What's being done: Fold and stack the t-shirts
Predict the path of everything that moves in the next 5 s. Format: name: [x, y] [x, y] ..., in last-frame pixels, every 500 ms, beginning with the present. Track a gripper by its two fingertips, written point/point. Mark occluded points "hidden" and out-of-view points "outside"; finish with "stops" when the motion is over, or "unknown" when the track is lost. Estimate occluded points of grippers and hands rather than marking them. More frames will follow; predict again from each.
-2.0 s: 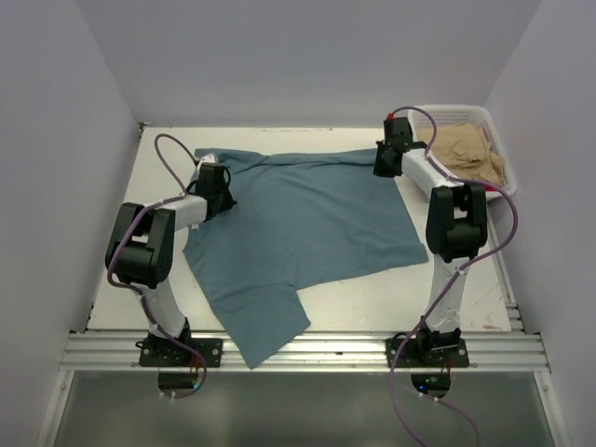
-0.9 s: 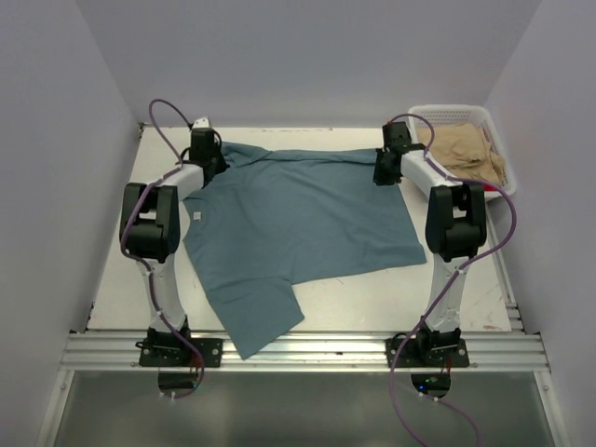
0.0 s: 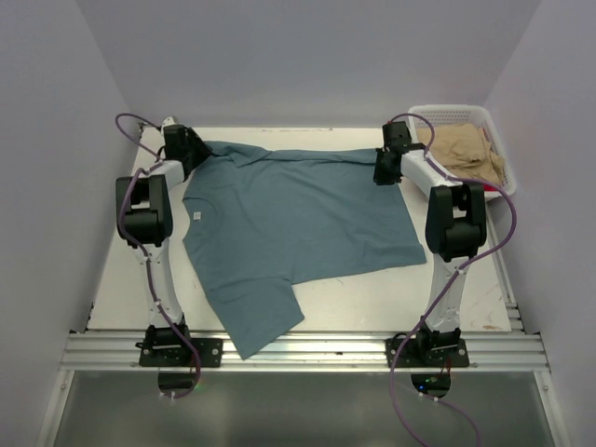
robot's left gripper: [200, 157]/[210, 149] [198, 156]/[206, 148] [201, 152]/[206, 145] [205, 147]/[206, 145] [205, 144]/[205, 144] [194, 139]/[201, 131] [197, 145]/[203, 137] [200, 142]/[205, 135] [201, 143]/[205, 137] [200, 147]/[205, 140] [206, 145]/[208, 141]

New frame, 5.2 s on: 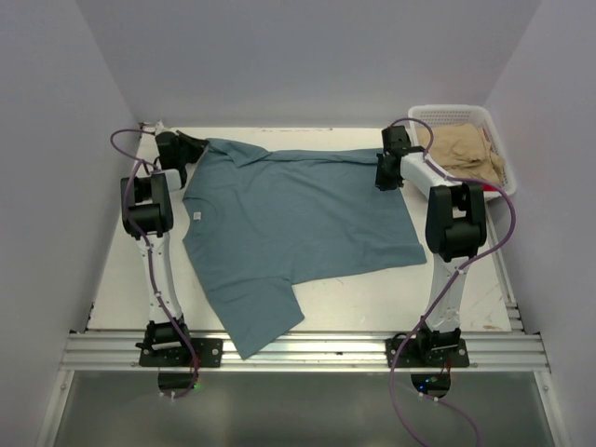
robot's right gripper: [382, 189]/[382, 189] [378, 180]/[393, 182] [384, 161]/[392, 163] [390, 162]/[397, 164] [384, 161]/[388, 162] [385, 156]/[392, 157] [391, 147]/[392, 147] [388, 148]/[398, 150] [384, 160]/[389, 161] stops

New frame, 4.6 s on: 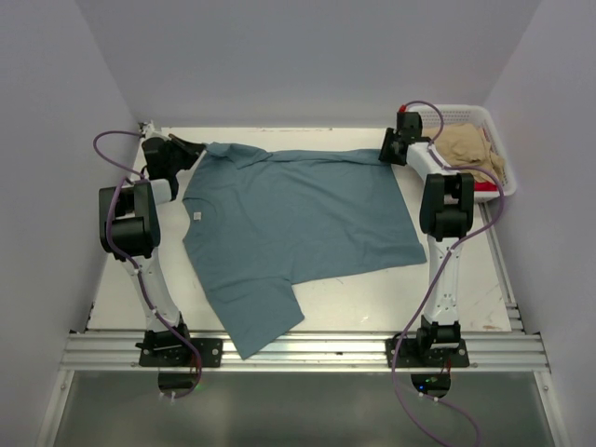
robot's left gripper: [204, 146]/[204, 146] [204, 146]/[204, 146] [204, 146]/[204, 146] [204, 147]/[204, 147] [204, 147]/[204, 147] [204, 147]/[204, 147] [204, 146]/[204, 146] [196, 130]/[196, 130] [184, 144]/[184, 144] [193, 184]/[193, 184] [194, 191]/[194, 191]
robot's right gripper: [382, 159]/[391, 161] [385, 152]/[391, 154] [388, 152]/[389, 153] [387, 152]/[391, 153] [386, 152]/[392, 154] [385, 157]/[391, 159] [389, 159]/[389, 159] [397, 137]/[397, 137] [397, 146]/[397, 146] [395, 164]/[395, 164] [395, 173]/[395, 173]

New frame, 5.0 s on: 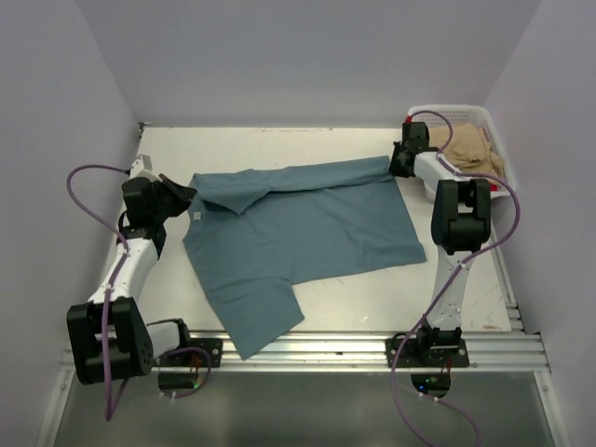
blue-grey t-shirt: [294, 239] [294, 239] [294, 239] [294, 239] [294, 239] [287, 231] [284, 227] stops
robot's left gripper: [194, 191]/[194, 191] [199, 212]/[200, 211] [196, 197]/[198, 195] [220, 183]/[220, 183] [221, 191]/[221, 191] [224, 176]/[224, 176] [224, 162]/[224, 162] [254, 181]/[254, 181] [252, 204]/[252, 204] [250, 204]/[250, 204] [243, 198]/[243, 198]
robot's right gripper: [395, 173]/[395, 173] [395, 174]/[395, 174] [392, 168]/[400, 169] [389, 159]/[389, 159] [385, 169]/[385, 169] [385, 176]/[385, 176] [379, 163]/[379, 163] [349, 176]/[349, 176] [355, 179]/[355, 179] [356, 182]/[356, 182] [356, 185]/[356, 185]

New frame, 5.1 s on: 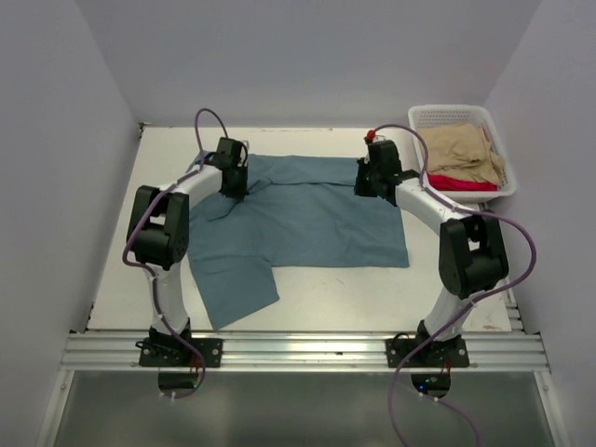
robot's left gripper: [243, 196]/[243, 196] [243, 196]/[243, 196] [240, 195]/[240, 195] [236, 173]/[236, 173] [249, 182]/[249, 182] [252, 198]/[252, 198] [241, 189]/[241, 189] [239, 188]/[239, 188] [241, 192]/[241, 192] [240, 193]/[242, 193] [237, 194]/[243, 196]
robot's right gripper: [356, 189]/[356, 189] [358, 220]/[358, 220] [361, 226]/[361, 226] stops

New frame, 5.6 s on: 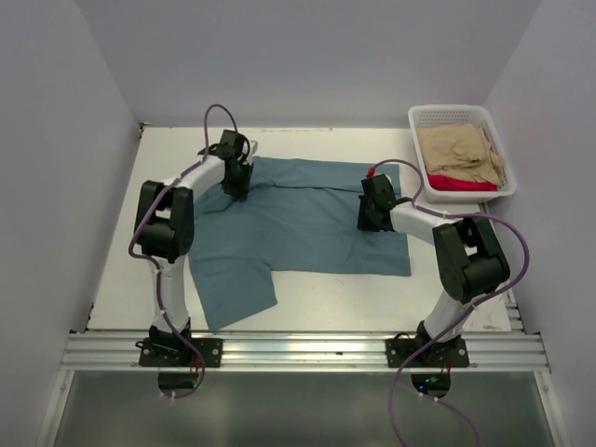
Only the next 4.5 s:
robot's left gripper: [240, 196]/[246, 197] [240, 198]/[244, 199] [240, 196]/[240, 196] [249, 195]/[249, 195] [260, 209]/[260, 209] [261, 205]/[271, 207] [249, 200]/[249, 200] [239, 211]/[239, 211] [237, 200]/[242, 199] [243, 207]/[243, 207]
robot's right gripper: [363, 227]/[363, 227] [363, 227]/[363, 227] [363, 227]/[363, 227] [363, 227]/[363, 227] [363, 227]/[363, 227] [363, 227]/[363, 227] [363, 228]/[363, 228] [366, 230]/[366, 230] [374, 231]/[374, 231] [365, 212]/[365, 212]

